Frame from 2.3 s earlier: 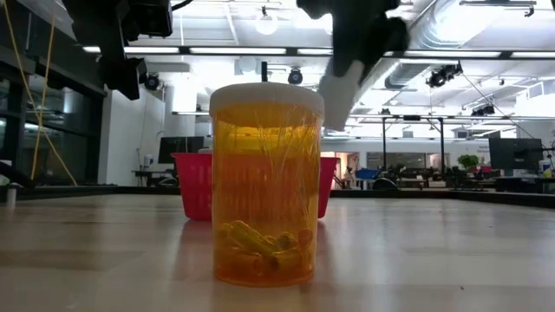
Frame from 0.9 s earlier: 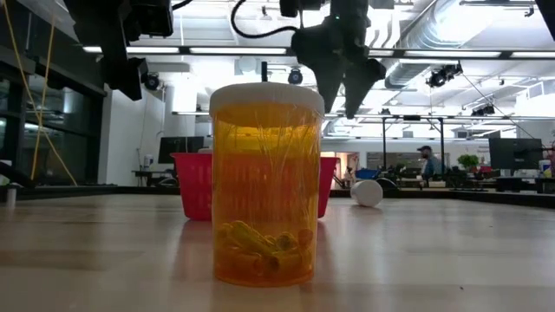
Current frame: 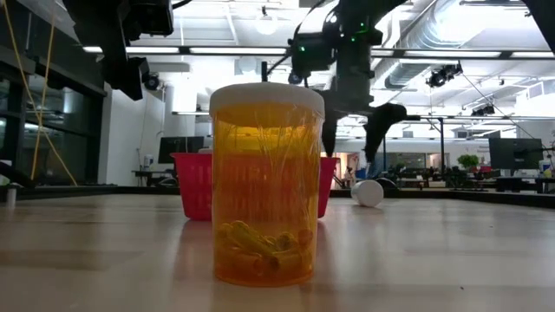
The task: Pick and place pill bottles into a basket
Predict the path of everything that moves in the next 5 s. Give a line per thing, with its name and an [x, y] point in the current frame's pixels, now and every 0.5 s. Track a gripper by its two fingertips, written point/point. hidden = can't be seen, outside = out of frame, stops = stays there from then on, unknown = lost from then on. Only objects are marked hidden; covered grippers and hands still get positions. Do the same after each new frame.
white pill bottle: [367, 192] [367, 192] [367, 192] [367, 192] [367, 192] [367, 192] [366, 193] [365, 193] [354, 192] [338, 192] hidden
robot's left gripper: [139, 101]/[124, 64] [138, 102]/[122, 64] [139, 102]/[122, 64] [138, 102]/[122, 64] [138, 101]/[121, 64] [138, 101]/[120, 63] [138, 101]/[121, 63] [138, 101]/[121, 63] [139, 100]/[123, 62] [151, 93]/[136, 52] [170, 56]/[164, 14]
robot's right gripper: [330, 159]/[367, 162] [329, 159]/[368, 163] [336, 168]/[376, 169] [339, 178]/[378, 177] [345, 193]/[386, 193] [340, 196]/[380, 198] [339, 196]/[371, 199] [345, 197]/[363, 198] [341, 197]/[356, 198] [293, 182]/[306, 185] [263, 154]/[276, 159]

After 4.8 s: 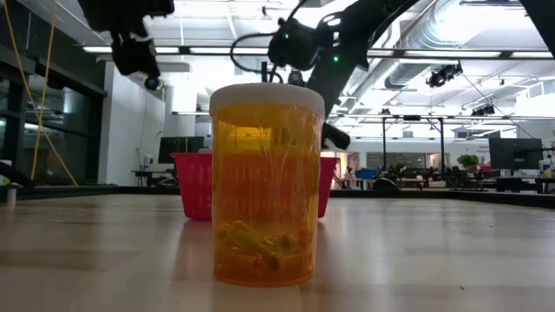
red plastic basket: [255, 186] [255, 186] [255, 186] [255, 186] [265, 185] [285, 186] [297, 187] stops
amber pill bottle with white cap: hidden hidden hidden hidden [317, 179] [336, 178] [347, 178] [344, 179] [339, 180] stops
robot's left gripper: [159, 78]/[148, 38] [172, 47]/[168, 5] [180, 38]/outside [179, 36]/outside [176, 34]/outside [176, 33]/outside [177, 34]/outside [178, 36]/outside [173, 43]/[165, 0] [170, 48]/[162, 7] [166, 53]/[155, 14]
robot's right gripper: [273, 166]/[285, 170] [248, 119]/[260, 126] [231, 94]/[245, 104] [233, 117]/[250, 127] [253, 139]/[270, 145] [255, 143]/[273, 150] [249, 148]/[274, 159] [245, 133]/[273, 148] [248, 82]/[274, 115] [289, 31]/[314, 70] outside/[348, 27]

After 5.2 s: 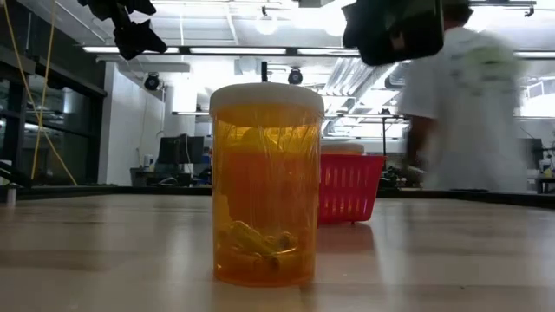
robot's left gripper: [165, 51]/[153, 12] [159, 52]/[143, 10] [155, 47]/[137, 0] [160, 39]/outside [159, 40]/outside [160, 47]/outside [163, 53]/[154, 4] [164, 54]/[155, 6] [164, 54]/[155, 6] [169, 50]/[157, 3] [169, 48]/outside
robot's right gripper: outside/[348, 37] outside/[320, 79] outside/[282, 32] outside/[359, 83] outside/[312, 88] [312, 9]/[280, 118] outside/[291, 115] outside/[250, 118] [302, 41]/[259, 120] [331, 3]/[273, 112] [294, 20]/[252, 132]

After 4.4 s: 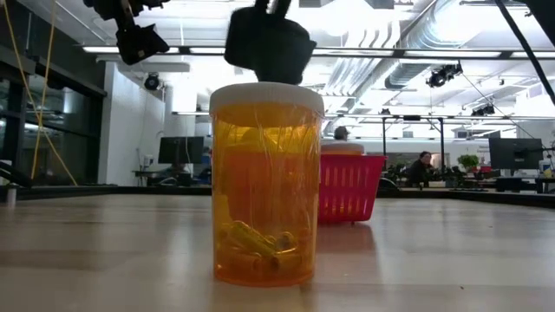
white pill bottle: hidden hidden hidden hidden hidden hidden [266, 152] [266, 152] [268, 151] [276, 149] [277, 148]
amber pill bottle with capsules: [265, 185] [265, 185] [265, 185] [265, 185] [264, 184] [271, 176] [294, 142] [272, 98] [260, 105] [252, 113] [249, 126]
robot's right gripper: [336, 9]/[278, 114] [283, 9]/[245, 123] [271, 81]/[241, 174] [265, 127]/[242, 194] [262, 136]/[245, 190] [262, 155]/[251, 185] [295, 119]/[278, 152] [267, 75]/[263, 102] [253, 98]/[254, 113] [246, 105]/[249, 117] [232, 112]/[236, 126]

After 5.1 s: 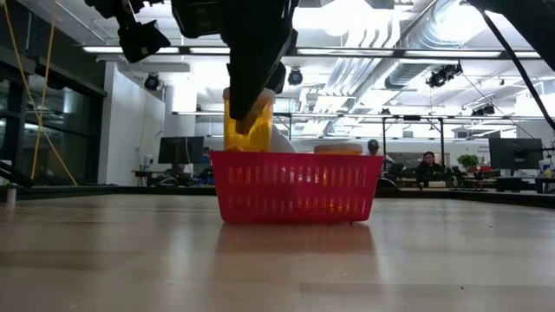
amber pill bottle with capsules: [248, 129] [247, 145] [246, 160] [247, 175] [250, 179] stops
robot's left gripper: [167, 48]/outside [167, 48]/outside [165, 48]/outside [165, 48]/outside [165, 48]/outside [165, 48]/outside [166, 47]/outside [167, 46]/outside [166, 47]/outside [162, 51]/[147, 2] [156, 55]/[141, 6]
robot's right gripper: [237, 118]/[241, 131] [232, 118]/[238, 132] [236, 151]/[242, 161] [236, 148]/[243, 163] [251, 152]/[257, 166] [272, 142]/[274, 157] [290, 124]/[287, 142] [239, 90]/[248, 124] [174, 49]/[189, 99] [211, 50]/[220, 90] [272, 18]/[272, 51]

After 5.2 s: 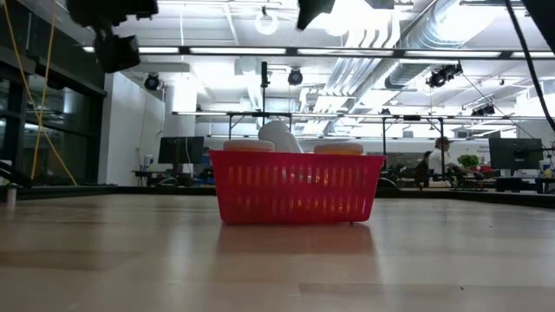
robot's left gripper: [135, 67]/[118, 19] [23, 78]/outside outside outside outside outside outside outside outside outside outside
robot's right gripper: [298, 3]/[298, 31] outside/[323, 16] outside outside stops

